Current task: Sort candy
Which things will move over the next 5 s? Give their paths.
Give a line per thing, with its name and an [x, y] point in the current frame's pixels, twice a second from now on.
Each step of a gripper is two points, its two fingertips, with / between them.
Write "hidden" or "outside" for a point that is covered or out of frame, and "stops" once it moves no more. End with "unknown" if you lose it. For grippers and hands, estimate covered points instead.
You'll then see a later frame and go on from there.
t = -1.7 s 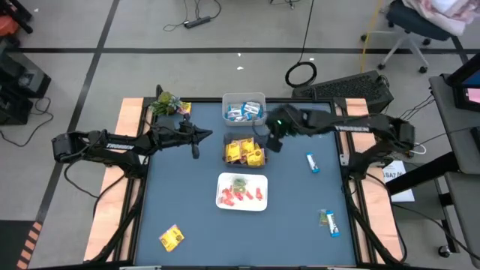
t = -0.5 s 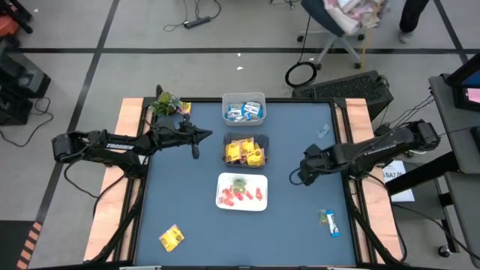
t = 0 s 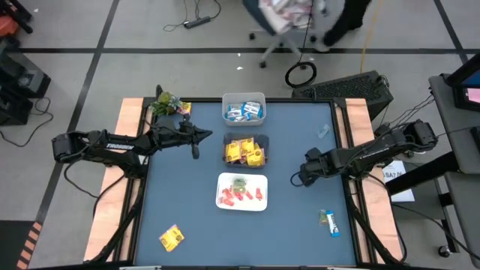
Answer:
blue and white candy bar: hidden [303, 152] [287, 139] [261, 120] [244, 110] [248, 109] [251, 109] stops
robot's right gripper: [312, 171]/[317, 168] [313, 166]/[314, 166] [280, 151]/[281, 151] [261, 126]/[261, 126] [252, 112]/[252, 112] [257, 113]/[260, 110] [259, 113]/[259, 113] [283, 155]/[283, 155] [304, 189]/[304, 189] [320, 209]/[324, 206] [319, 220]/[325, 215]

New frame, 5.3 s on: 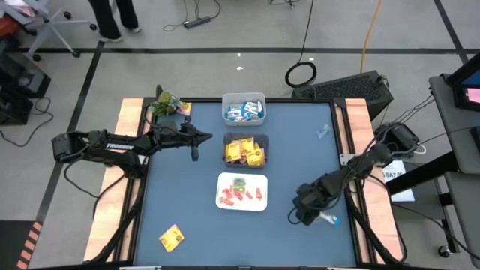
robot's left gripper: [213, 136]/[213, 136] [213, 136]/[213, 136] [213, 136]/[213, 136] [213, 136]/[213, 136] [208, 148]/[208, 149] [182, 191]/[182, 192] [166, 228]/[165, 232] [177, 231]/[175, 242] [180, 235]/[179, 241] [167, 229]/[166, 234] [157, 229]/[152, 240]
robot's right gripper: [314, 216]/[317, 213] [276, 202]/[276, 201] [254, 187]/[254, 186] [251, 189]/[251, 184] [257, 178]/[257, 174] [265, 171]/[265, 171] stops

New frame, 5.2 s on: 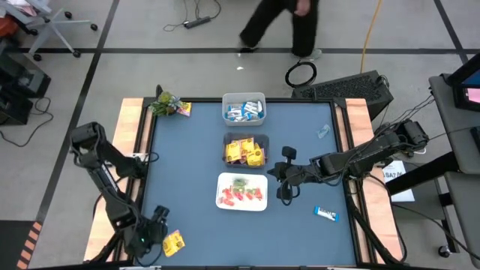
yellow candy packet: [173, 243] [171, 246] [178, 228] [202, 180] [224, 152] [236, 143] [240, 145] stops
robot's left gripper: [166, 233]/[159, 244] [169, 241]/[162, 251] [168, 228]/[168, 228] [200, 183]/[200, 183] [225, 152]/[225, 152] [233, 144]/[233, 145] [239, 144]/[240, 150] [233, 151]/[233, 152] [220, 149]/[220, 150] [219, 148]/[219, 149] [211, 147]/[212, 148]
robot's right gripper: [268, 172]/[268, 172] [268, 172]/[268, 172] [268, 172]/[268, 172] [268, 174]/[268, 174] [268, 174]/[268, 174] [268, 174]/[268, 174] [274, 174]/[274, 174] [302, 197]/[302, 197] [318, 213]/[322, 205] [322, 218]/[326, 209] [322, 214]/[323, 211]

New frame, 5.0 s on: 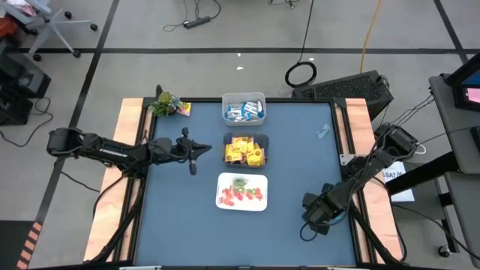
blue and white candy bar: [325, 214] hidden [248, 112] stops
teal wrapped candy: [323, 131] [323, 131] [323, 131] [323, 131] [323, 131] [323, 131] hidden hidden hidden hidden [259, 181]
robot's right gripper: [323, 214]/[324, 211] [291, 184]/[291, 183] [259, 122]/[259, 121] [249, 102]/[250, 101] [247, 107]/[250, 104] [273, 112]/[273, 112] [311, 135]/[313, 134] [317, 136]/[325, 132] [318, 131]/[318, 131] [282, 149]/[282, 149] [262, 185]/[262, 185]

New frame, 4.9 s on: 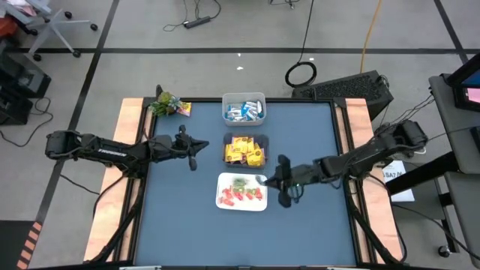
teal wrapped candy: [260, 180] [251, 189] [255, 187] stops
robot's left gripper: [209, 143]/[209, 144] [209, 143]/[209, 144] [210, 136]/[210, 137] [205, 123]/[205, 123] [200, 119]/[200, 119] [191, 111]/[195, 117] [186, 110]/[191, 117] [186, 110]/[191, 116] [188, 110]/[189, 111] [192, 107]/[192, 107] [217, 121]/[217, 121]
robot's right gripper: [264, 183]/[264, 183] [255, 193]/[255, 192] [257, 194]/[257, 188] [272, 171]/[272, 171] [275, 158]/[275, 158] [277, 144]/[277, 144] [279, 132]/[279, 132] stops

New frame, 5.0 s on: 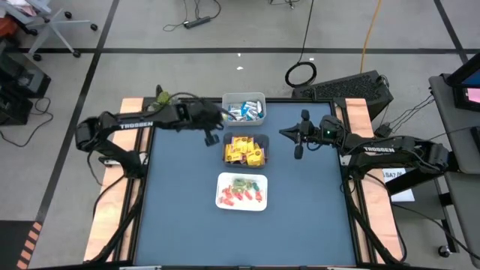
robot's left gripper: [217, 121]/[217, 121] [238, 155]/[238, 155] [240, 152]/[240, 154] [242, 149]/[243, 154] [242, 149]/[242, 150] [244, 143]/[244, 143] [240, 141]/[241, 147] [227, 142]/[227, 143] [207, 139]/[207, 140] [192, 141]/[192, 142] [186, 142]/[186, 142]
robot's right gripper: [279, 131]/[279, 131] [279, 131]/[279, 131] [279, 131]/[279, 131] [279, 132]/[279, 132] [280, 132]/[280, 132] [280, 132]/[280, 132] [280, 132]/[280, 132] [280, 132]/[280, 132] [289, 143]/[289, 143] [295, 144]/[295, 144] [298, 144]/[298, 144]

